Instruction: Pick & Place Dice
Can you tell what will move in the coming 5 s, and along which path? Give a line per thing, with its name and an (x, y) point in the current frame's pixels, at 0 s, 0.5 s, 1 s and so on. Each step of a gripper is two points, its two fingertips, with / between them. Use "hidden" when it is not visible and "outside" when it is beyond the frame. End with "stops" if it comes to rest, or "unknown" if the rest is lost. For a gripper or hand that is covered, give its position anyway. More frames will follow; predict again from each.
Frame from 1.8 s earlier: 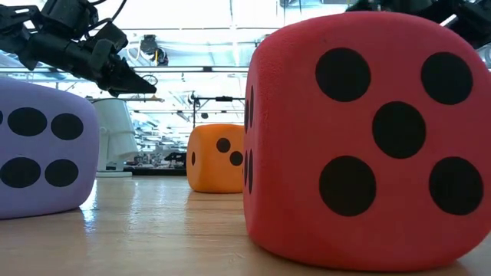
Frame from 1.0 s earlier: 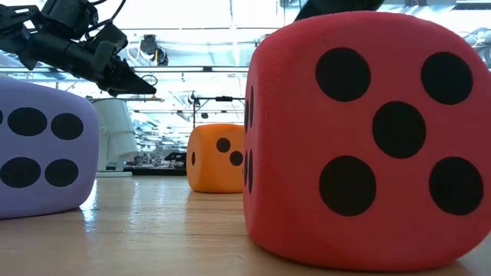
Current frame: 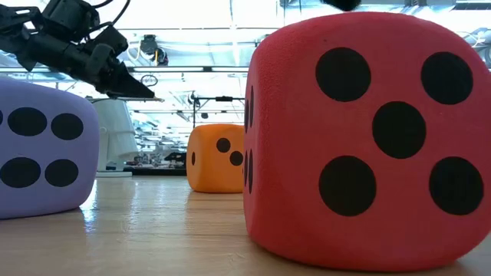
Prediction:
large red foam die: (370, 141) (370, 141) (370, 141) (370, 141) (371, 140) (375, 140) (368, 134) (374, 125) (319, 138) (276, 151) (275, 152)
robot's right gripper: outside outside/(249, 11) outside/(283, 67) outside/(276, 81) (306, 48)/(292, 114) (364, 46)/(300, 115) (309, 0)/(256, 104) (397, 59)/(272, 112) (255, 106)/(246, 117) (234, 79)/(234, 96) (263, 70)/(235, 95)

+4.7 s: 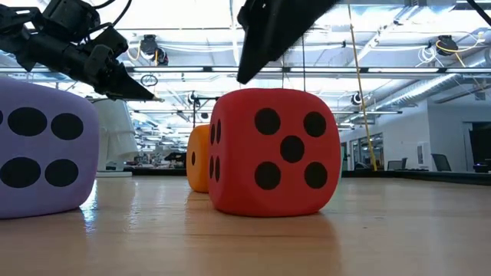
robot's right gripper: (250, 60)/(230, 85) (251, 83)/(232, 100) (266, 139)/(246, 145) (288, 179)/(273, 184) (255, 102)/(249, 126) (254, 91)/(244, 121) (258, 51)/(246, 88) (258, 70)/(249, 89) (267, 120)/(257, 132) (240, 44)/(236, 75) outside/(249, 56)

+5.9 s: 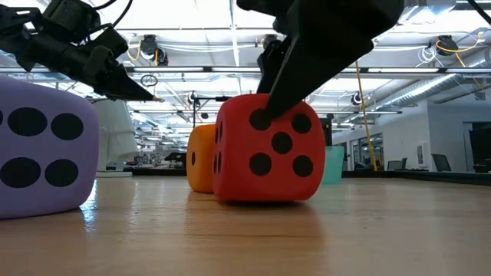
large red foam die: (269, 148) (271, 153) (271, 154) (266, 41) (264, 44) (260, 103) (248, 131) (250, 140) stops
robot's left gripper: (153, 97)/(153, 97) (153, 97)/(153, 97) (153, 97)/(153, 97) (153, 97)/(153, 97) (155, 94)/(155, 93) (160, 83)/(160, 83) (163, 68)/(163, 68) (163, 71)/(163, 71) (180, 102)/(180, 102) (228, 104)/(228, 104) (248, 121)/(248, 121)
robot's right gripper: (248, 122)/(241, 126) (280, 167)/(262, 163) (294, 197)/(270, 185) (255, 2)/(245, 50) (265, 37)/(275, 47) (253, 93)/(262, 95) (238, 124)/(245, 124) (247, 134)/(253, 135) (245, 133)/(248, 135) stops

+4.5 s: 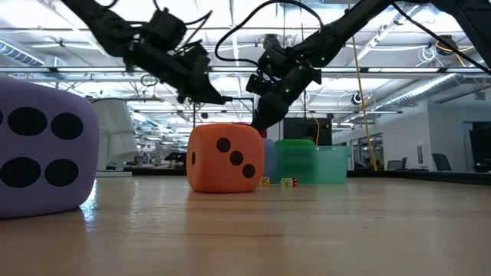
large red foam die: (249, 139) (249, 139) (254, 137) (258, 131) (260, 130) (256, 126) (251, 121) (247, 117) (249, 119) (249, 124) (248, 136)
large blue-violet foam die: (255, 160) (257, 160) (258, 160) (258, 160) (258, 160) (258, 160) (258, 160) (258, 160) (258, 160) (260, 160) (265, 159)
robot's left gripper: (228, 104)/(228, 104) (248, 121)/(248, 121) (240, 141)/(240, 141) (240, 125)/(240, 125) (252, 114)/(252, 114) (244, 114)/(244, 114) (230, 77)/(230, 77) (233, 91)/(233, 91) (242, 101)/(242, 101) (244, 108)/(244, 108) (239, 99)/(239, 99)
robot's right gripper: (246, 135)/(247, 134) (246, 135)/(246, 134) (243, 131)/(240, 129) (244, 130)/(242, 131) (243, 129)/(240, 131) (242, 128)/(238, 128) (237, 102)/(234, 115) (237, 97)/(232, 113) (234, 94)/(228, 108) (232, 89)/(228, 103) (230, 91)/(230, 105)

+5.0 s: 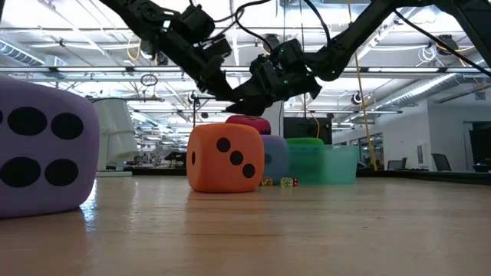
translucent teal bin: (294, 165) (294, 165) (294, 165) (288, 165) (283, 165) (283, 165) (283, 165) (280, 164) (278, 164) stops
large green foam die: (304, 160) (304, 160) (304, 160) (300, 161) (296, 161) (296, 161) (296, 161) (295, 160) stops
robot's left gripper: (239, 99)/(239, 99) (208, 55)/(208, 55) (189, 68)/(189, 67) (188, 69)/(188, 69) (187, 72)/(187, 71) (188, 89)/(188, 89) (191, 141)/(191, 141) (193, 145)/(193, 145) (194, 144)/(194, 144) (196, 142)/(196, 142) (202, 136)/(202, 135)
robot's right gripper: (230, 91)/(230, 105) (243, 90)/(243, 92) (239, 113)/(239, 113) (239, 140)/(239, 140) (233, 106)/(233, 106) (249, 120)/(249, 120) (273, 130)/(273, 130) (271, 147)/(271, 147) (258, 143)/(258, 143) (291, 122)/(291, 122) (315, 148)/(315, 148)

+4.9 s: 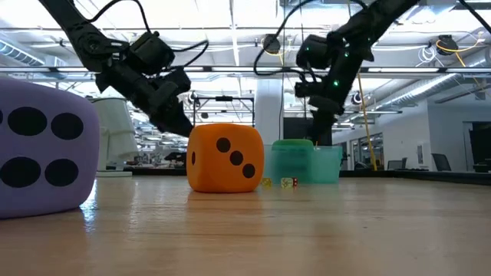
large orange foam die: (226, 158) (226, 158) (226, 158) (226, 158) (226, 158) (226, 158) (224, 158) (222, 158) (220, 158) (214, 158) (210, 158)
translucent teal bin: (277, 164) (271, 164) (262, 164) (253, 163) (253, 163) (253, 163) (252, 164) (250, 164) (249, 164) (244, 164) (242, 164)
large green foam die: (293, 161) (285, 160) (272, 159) (260, 157) (270, 156) (275, 160) (268, 157) (261, 154) (254, 150) (255, 151) (258, 155)
large blue-violet foam die: hidden hidden hidden hidden (207, 160) (207, 160) (204, 160) (201, 161) (197, 161) (194, 161) (192, 161)
small yellow die: (266, 182) (266, 182) (264, 183) (261, 184) (261, 184) (261, 184) (261, 184) (261, 185) (261, 185) (257, 185) (254, 186)
small pale green die: (286, 182) (286, 182) (281, 183) (276, 183) (276, 183) (276, 183) (275, 184) (274, 185) (272, 186) (268, 186) (265, 186)
small red die: (293, 182) (293, 182) (313, 184) (334, 186) stops
robot's left gripper: (200, 137)/(200, 137) (197, 143)/(197, 142) (200, 148)/(201, 148) (205, 153)/(206, 153) (206, 149)/(206, 149) (206, 148)/(206, 148) (207, 147)/(207, 147) (208, 147)/(208, 147) (211, 143)/(211, 143) (211, 130)/(211, 130) (208, 115)/(208, 114)
robot's right gripper: (314, 145)/(314, 145) (304, 155)/(304, 155) (278, 158)/(278, 158) (279, 155)/(279, 155) (284, 133)/(284, 133) (287, 143)/(287, 143) (270, 145)/(270, 145) (264, 126)/(264, 126) (263, 122)/(263, 122) (266, 123)/(266, 123) (269, 130)/(269, 130)

